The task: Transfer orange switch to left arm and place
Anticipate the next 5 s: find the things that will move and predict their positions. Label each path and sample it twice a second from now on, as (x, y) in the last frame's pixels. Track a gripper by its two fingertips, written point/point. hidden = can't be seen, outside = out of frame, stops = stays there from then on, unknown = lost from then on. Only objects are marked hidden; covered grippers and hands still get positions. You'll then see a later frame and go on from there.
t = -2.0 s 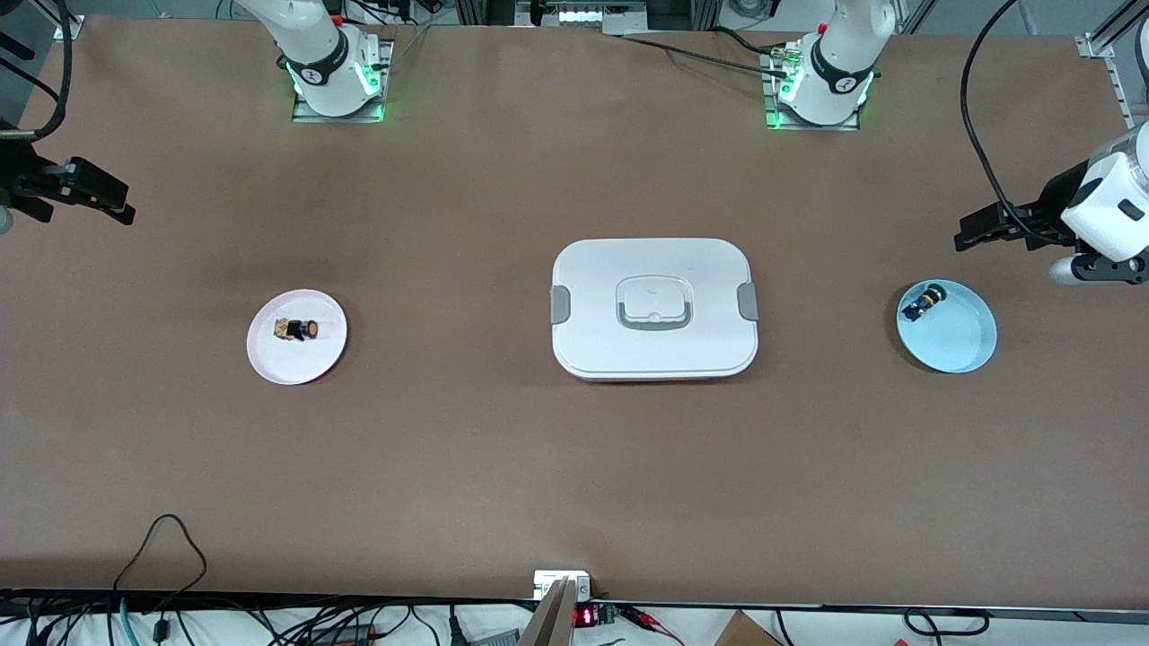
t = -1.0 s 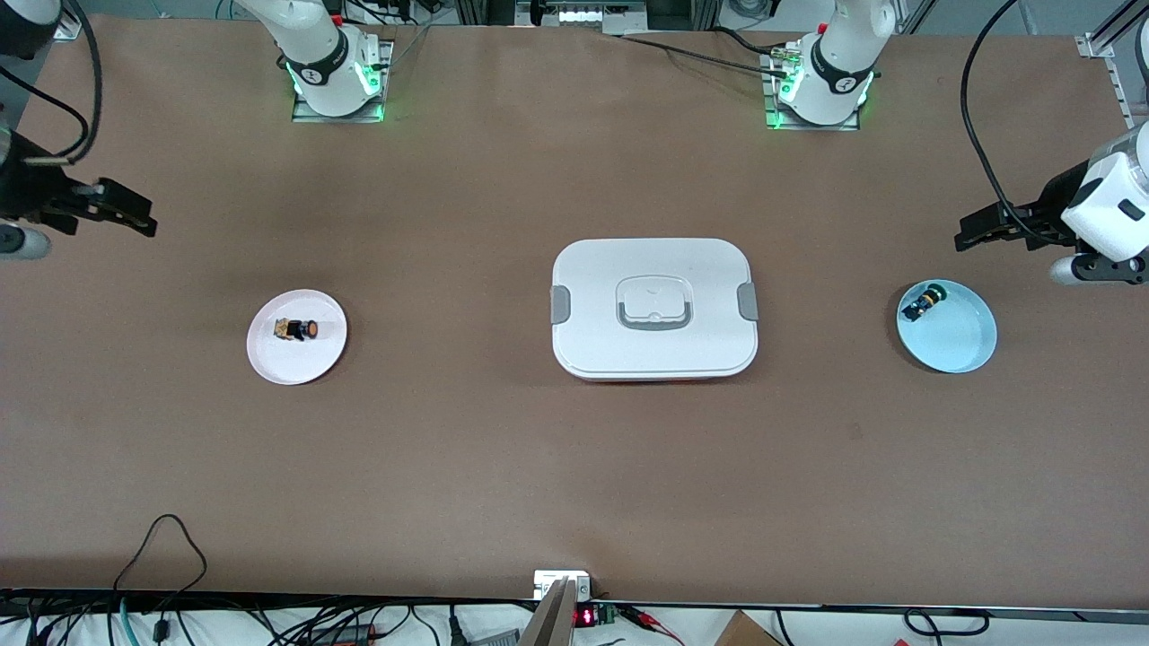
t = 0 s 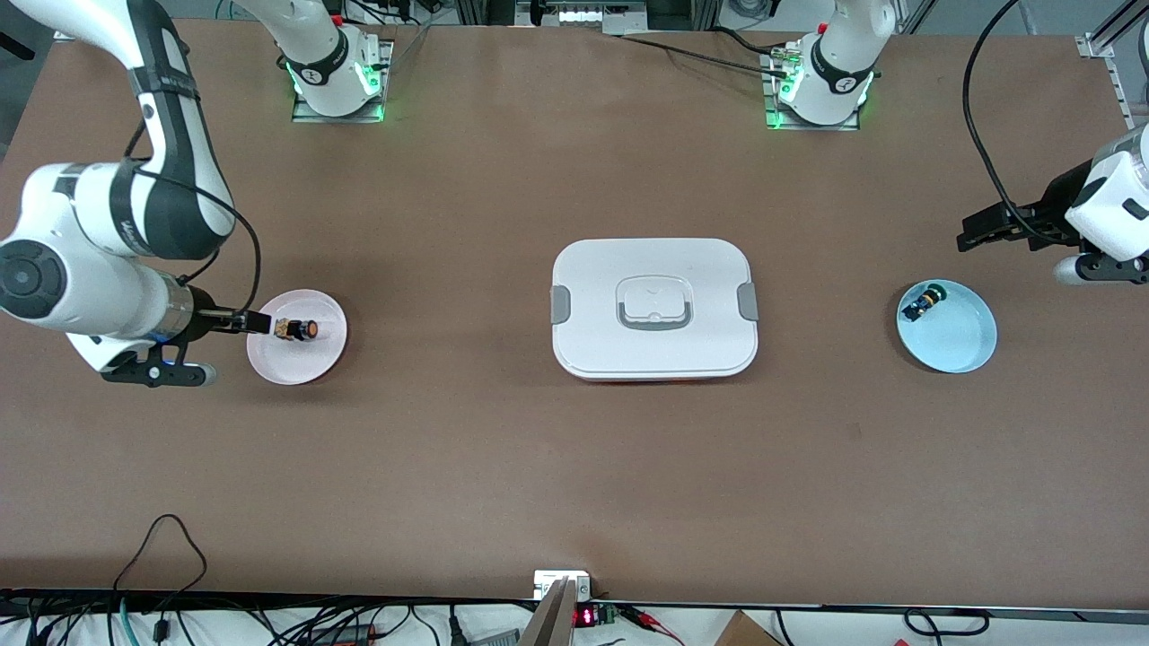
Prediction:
orange and black switch: (296, 330) (296, 330) (296, 330) (296, 330) (296, 330) (299, 331) (302, 332) (285, 321) (281, 293) (348, 243) (424, 227)
robot's left gripper: (961, 245)/(1026, 245) (961, 245)/(1027, 245) (951, 243)/(1018, 244) (955, 241)/(1022, 241) (954, 240)/(1021, 240) (952, 239)/(1019, 240) (950, 238)/(1017, 240) (950, 238)/(1017, 239) (954, 237)/(1021, 238) (972, 235)/(1036, 234) (887, 207)/(918, 213)
robot's right gripper: (204, 322)/(261, 327) (225, 329)/(276, 335) (244, 329)/(293, 334) (259, 325)/(305, 330) (264, 323)/(309, 324) (275, 321)/(319, 322) (286, 326)/(320, 325) (266, 334)/(302, 330) (249, 301)/(289, 291) (324, 274)/(353, 237) (436, 239)/(441, 182)

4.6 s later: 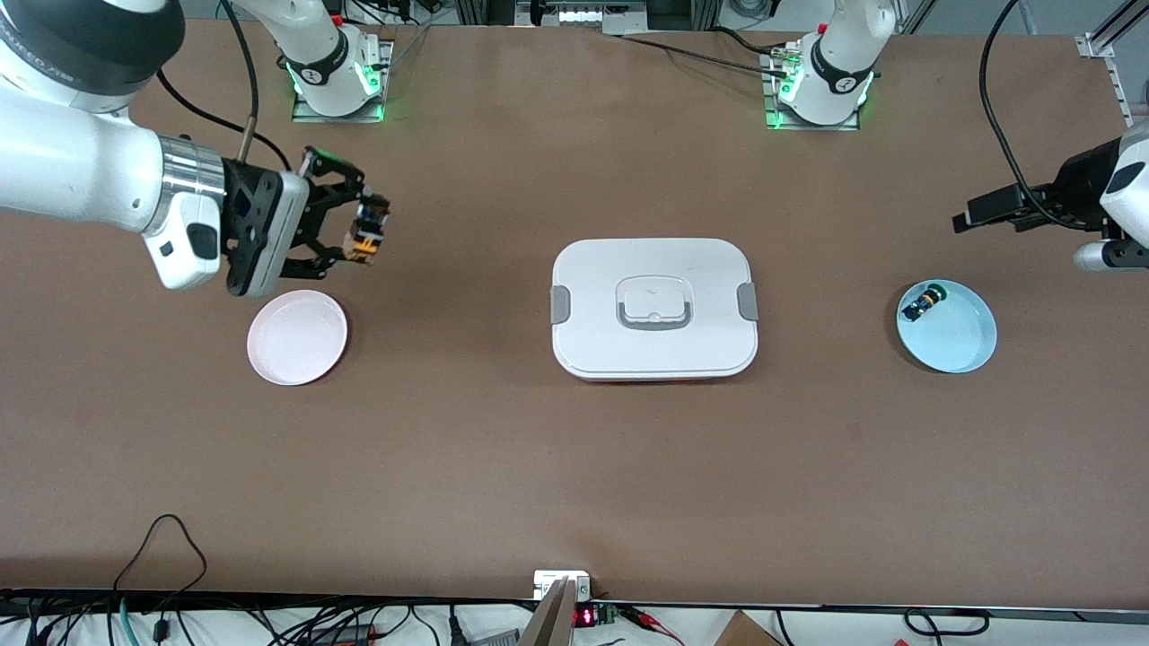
orange and black switch: (366, 230) (447, 226) (525, 222) (578, 223) (594, 226) (594, 226) (598, 229) (617, 243) (717, 264) (841, 287) (966, 311)
robot's left gripper: (958, 227)/(1015, 227) (852, 208)/(871, 214) (718, 235)/(718, 228) (634, 242)/(632, 229) (600, 243)/(601, 226) (588, 242)/(589, 230) (584, 241)/(585, 234) (593, 248)/(595, 242) (720, 284)/(729, 279) (887, 288)/(907, 287) (963, 313)/(985, 310)
robot's right gripper: (360, 257)/(381, 210) (468, 232)/(468, 173) (550, 258)/(545, 200) (599, 253)/(596, 196) (610, 256)/(610, 201) (611, 257)/(610, 201) (610, 259)/(610, 203) (601, 267)/(602, 192) (557, 283)/(562, 204) (462, 300)/(463, 231) (378, 288)/(405, 254)

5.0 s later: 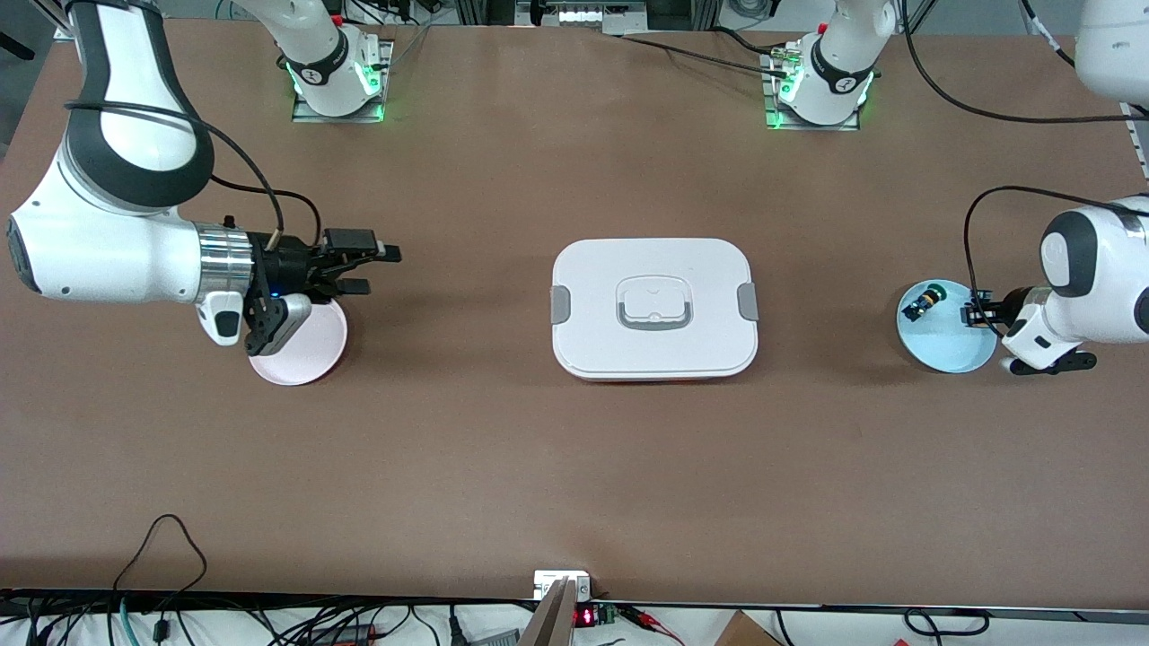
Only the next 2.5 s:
robot's left gripper: (963, 313)/(986, 311) (951, 321)/(972, 319) (963, 338)/(984, 336) (961, 349)/(1004, 346) (964, 324)/(1024, 327) (974, 216)/(1048, 220)
robot's right gripper: (371, 286)/(400, 255) (253, 271)/(309, 266) (99, 255)/(172, 260) (81, 250)/(149, 257) (88, 254)/(155, 259) (79, 233)/(147, 238)

